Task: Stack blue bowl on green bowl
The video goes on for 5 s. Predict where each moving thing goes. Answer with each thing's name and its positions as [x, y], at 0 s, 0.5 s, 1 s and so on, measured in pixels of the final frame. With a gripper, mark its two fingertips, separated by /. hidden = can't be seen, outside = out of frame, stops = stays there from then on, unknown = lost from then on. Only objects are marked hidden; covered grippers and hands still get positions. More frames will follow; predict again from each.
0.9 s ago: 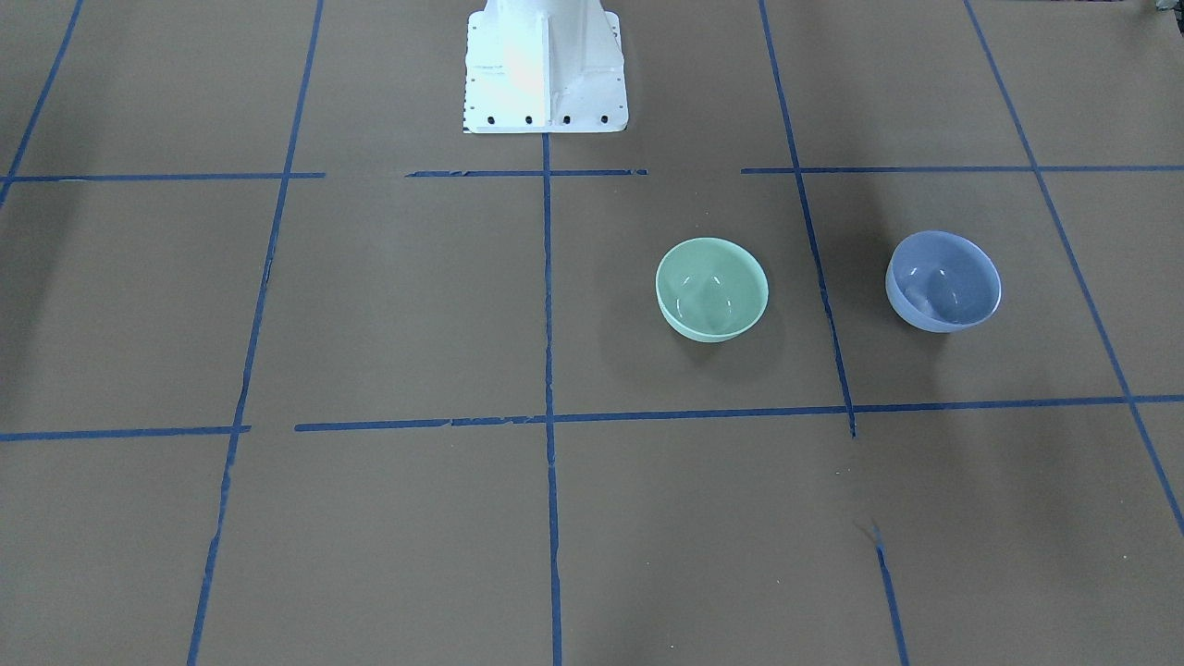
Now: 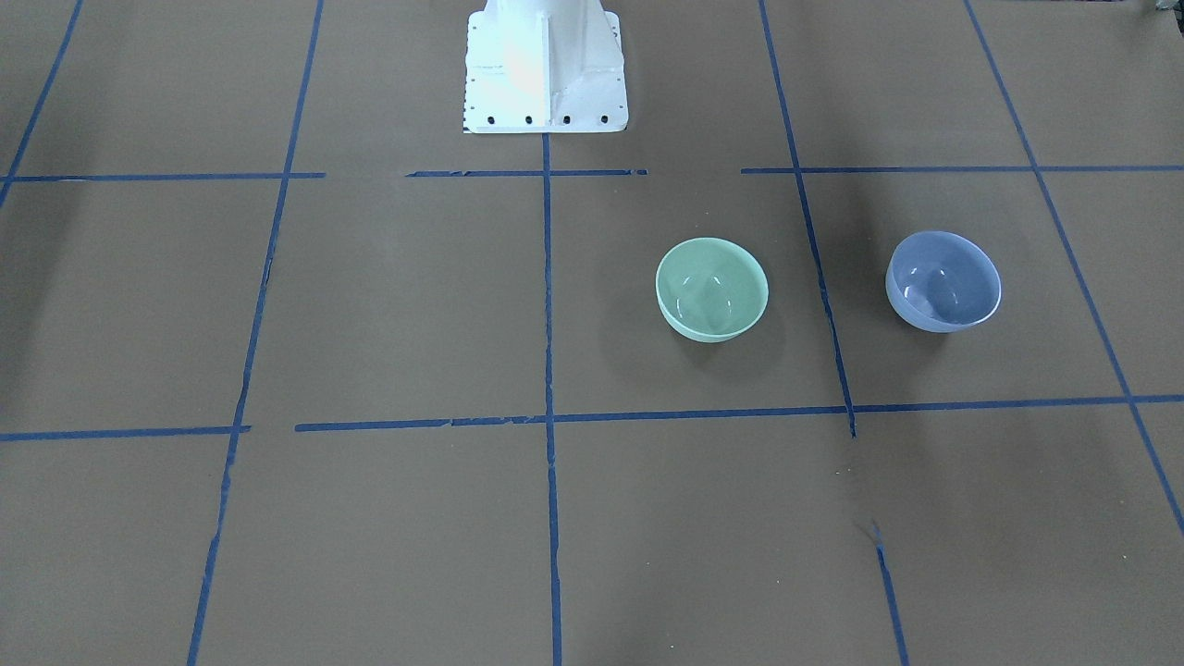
blue bowl: [944, 281] [944, 281] [944, 281] [944, 281] [944, 281] [944, 281] [973, 267] [1023, 242] [1056, 204] [925, 206] [779, 229]
robot's left gripper: outside outside [1130, 246]/[1065, 246] [1045, 262]/[988, 264] [1014, 265]/[959, 267] [1000, 271]/[958, 271] [978, 271]/[976, 271] [1042, 250]/[1039, 250] [1128, 199]/[1124, 200] [974, 195]/[971, 195] [808, 233]/[805, 233]

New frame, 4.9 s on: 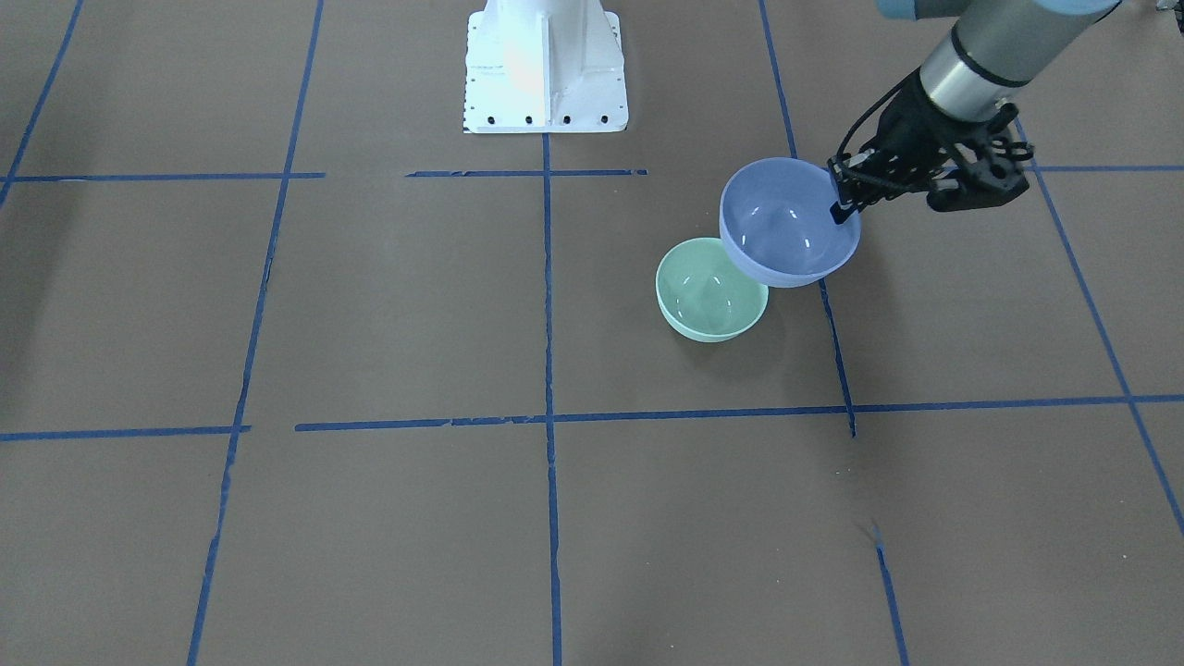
blue bowl: [788, 222] [755, 246] [727, 266] [716, 279] stops
robot's left gripper: [838, 219]/[834, 219] [781, 249]/[778, 249] [778, 260]/[775, 261] [802, 259]/[754, 262] [850, 265]/[785, 260] [1029, 305]/[947, 287] outside/[1168, 265] outside outside stops

